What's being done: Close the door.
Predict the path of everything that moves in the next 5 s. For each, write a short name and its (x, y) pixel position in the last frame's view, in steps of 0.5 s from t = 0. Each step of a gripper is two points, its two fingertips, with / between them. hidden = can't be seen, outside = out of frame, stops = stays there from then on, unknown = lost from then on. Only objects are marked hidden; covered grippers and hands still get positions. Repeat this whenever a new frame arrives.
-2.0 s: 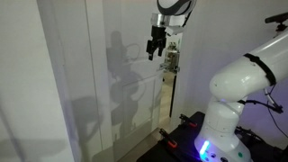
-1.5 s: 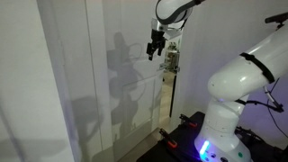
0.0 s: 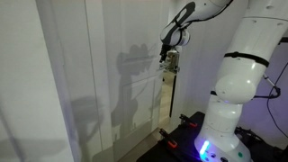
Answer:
gripper: (161, 55)/(161, 62) (163, 54)/(165, 61) (168, 56)/(171, 63) (166, 63)/(170, 70) (161, 62)/(164, 69) (161, 60)/(164, 68) (161, 60)/(164, 68) (160, 62)/(163, 69) (159, 65)/(163, 72) (160, 66)/(164, 73) (160, 67)/(163, 72)

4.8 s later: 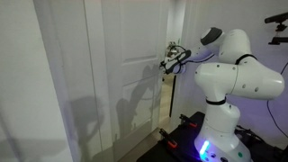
gripper: (160, 67)/(164, 73) (160, 68)/(162, 71) (160, 68)/(161, 70) (161, 68)/(161, 70) (166, 67)/(166, 69) (172, 62)/(173, 64) (173, 60)/(174, 62) (173, 55)/(176, 60) (171, 56)/(176, 62) (171, 57)/(175, 63) (166, 58)/(171, 62)

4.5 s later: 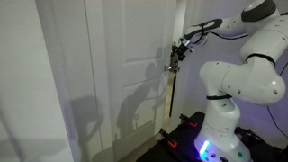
gripper: (171, 57)/(176, 63) (165, 58)/(170, 63) (157, 62)/(163, 64) (167, 64)/(174, 64) (169, 65)/(175, 67) (163, 67)/(169, 70) (158, 66)/(164, 71) (159, 68)/(166, 72) (162, 70)/(169, 74) (163, 72)/(167, 74) (165, 73)/(165, 74)

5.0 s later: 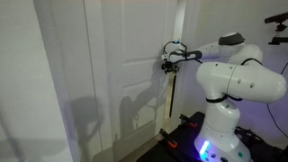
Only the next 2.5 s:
gripper: (165, 73)/(165, 74) (168, 74)/(168, 74) (172, 74)/(172, 74) (171, 73)/(172, 73) (171, 62)/(174, 65) (171, 54)/(178, 58)

